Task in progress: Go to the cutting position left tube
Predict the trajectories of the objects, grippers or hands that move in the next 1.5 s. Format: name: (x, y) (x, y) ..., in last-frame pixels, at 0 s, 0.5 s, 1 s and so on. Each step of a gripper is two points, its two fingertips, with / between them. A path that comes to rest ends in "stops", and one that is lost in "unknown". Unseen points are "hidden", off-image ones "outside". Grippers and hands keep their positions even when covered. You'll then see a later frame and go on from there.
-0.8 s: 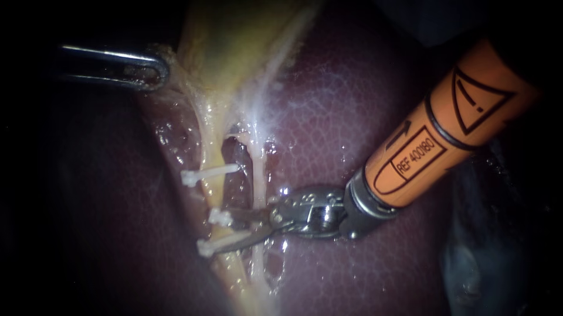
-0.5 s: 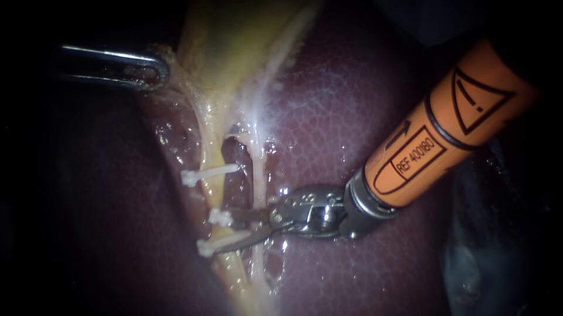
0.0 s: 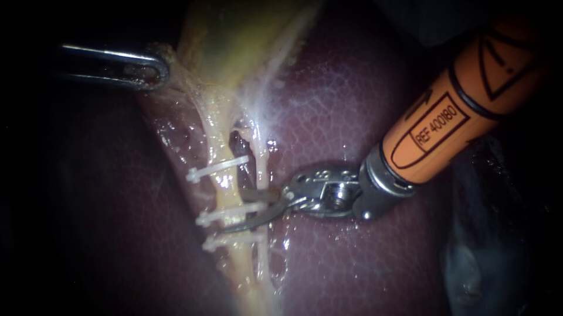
yellow tube with white clips: (230, 204) (230, 204) (223, 204) (217, 204)
right gripper: (219, 193)/(217, 232) (217, 184)/(209, 219) (195, 183)/(195, 217) (172, 182)/(181, 214)

